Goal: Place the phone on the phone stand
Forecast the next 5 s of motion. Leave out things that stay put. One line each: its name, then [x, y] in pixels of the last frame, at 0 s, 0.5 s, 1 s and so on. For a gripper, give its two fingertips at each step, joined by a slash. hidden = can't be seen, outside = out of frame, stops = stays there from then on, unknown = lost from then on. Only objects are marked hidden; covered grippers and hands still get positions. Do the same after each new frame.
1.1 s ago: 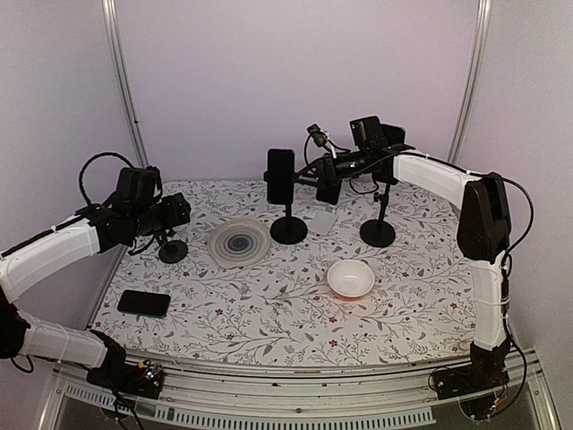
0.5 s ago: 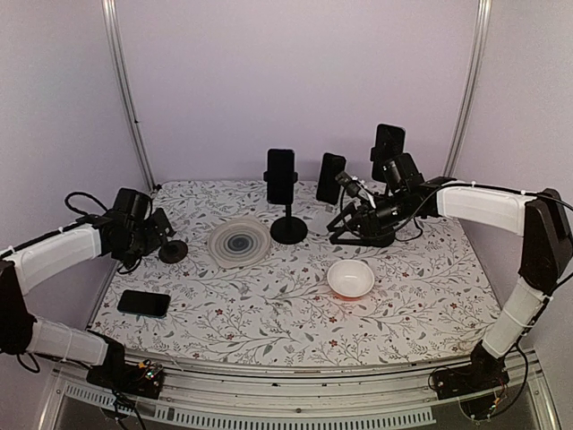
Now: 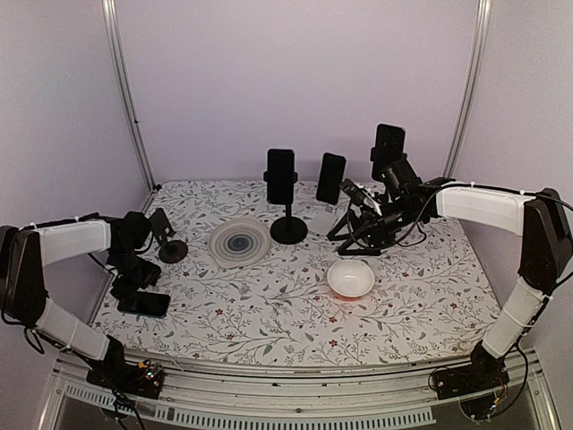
black phone: [144, 304] [144, 304] [146, 300] [158, 280] [169, 260] [220, 225] [264, 200] [272, 194] [272, 192] [288, 190] [290, 203]
robot's left gripper: [135, 308]/[153, 285] [134, 313]/[150, 289] [140, 316]/[155, 294] [143, 314]/[156, 293] [152, 278]/[173, 260] [195, 217]/[226, 207] [243, 192]/[276, 186] [255, 190]/[287, 182] [246, 194]/[288, 183] [222, 178]/[248, 183] [271, 188]/[282, 198]
robot's right gripper: [340, 252]/[330, 238] [342, 251]/[330, 238] [342, 253]/[329, 240] [341, 253]/[328, 240] [337, 247]/[325, 234] [313, 218]/[310, 206] [295, 208]/[295, 200] [288, 205]/[289, 202] [288, 205]/[288, 204] [316, 209]/[315, 209] [313, 226]/[311, 224]

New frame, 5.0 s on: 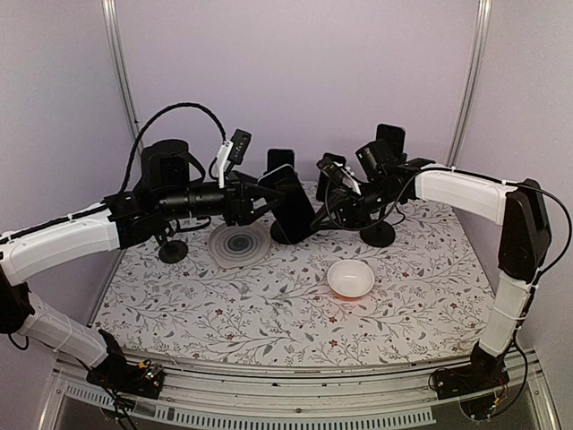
black phone: [289, 204] [284, 212] [256, 208] [188, 197] [164, 201] [161, 209] [160, 213] [160, 216] stops
robot's left gripper: [273, 188]/[283, 198] [284, 191]/[285, 193] [256, 192]/[257, 193] [179, 178]/[180, 178] [159, 184]/[160, 184] [160, 206]/[162, 206] [155, 204]/[157, 204] [155, 205]/[157, 205] [155, 205]/[158, 206] [136, 198]/[161, 199] [149, 140]/[179, 144]
robot's right gripper: [312, 227]/[311, 226] [314, 231]/[308, 225] [333, 215]/[324, 198] [375, 232]/[371, 217] [381, 253]/[378, 240] [381, 252]/[378, 238] [381, 253]/[377, 239] [380, 254]/[376, 241] [380, 254]/[375, 241] [381, 253]/[376, 240] [407, 202]/[412, 182]

